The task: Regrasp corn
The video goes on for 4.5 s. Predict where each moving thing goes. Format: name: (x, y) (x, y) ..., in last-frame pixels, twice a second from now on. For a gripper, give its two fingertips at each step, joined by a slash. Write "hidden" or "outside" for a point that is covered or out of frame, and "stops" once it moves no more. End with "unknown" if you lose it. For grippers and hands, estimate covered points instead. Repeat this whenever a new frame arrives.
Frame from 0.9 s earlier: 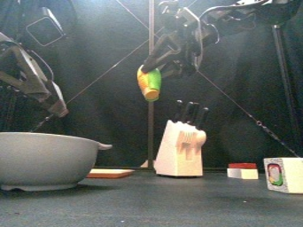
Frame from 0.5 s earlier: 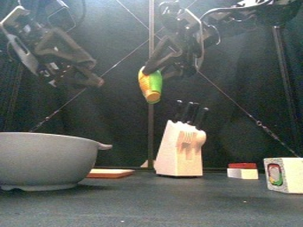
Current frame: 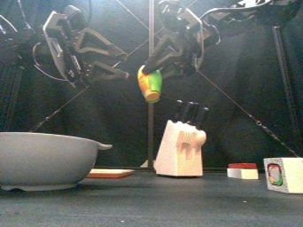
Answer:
yellow and green toy corn: (150, 84) (155, 61) (156, 59) (157, 60) (157, 60) (157, 58) (156, 57) (155, 56) (154, 56) (150, 64)
left gripper: (127, 56)/(128, 76) (135, 47)/(140, 73) (151, 50)/(151, 78) (159, 53)/(156, 82) (160, 53)/(157, 82) (160, 52)/(156, 78) (160, 51)/(156, 74) (158, 50)/(155, 73) (156, 49)/(154, 73) (151, 60)/(147, 79)
right gripper: (143, 72)/(153, 79) (151, 45)/(157, 59) (152, 42)/(158, 57) (152, 43)/(158, 57) (151, 43)/(157, 57) (150, 42)/(157, 56) (149, 41)/(156, 55) (147, 40)/(154, 54) (145, 39)/(153, 54) (143, 35)/(153, 61)

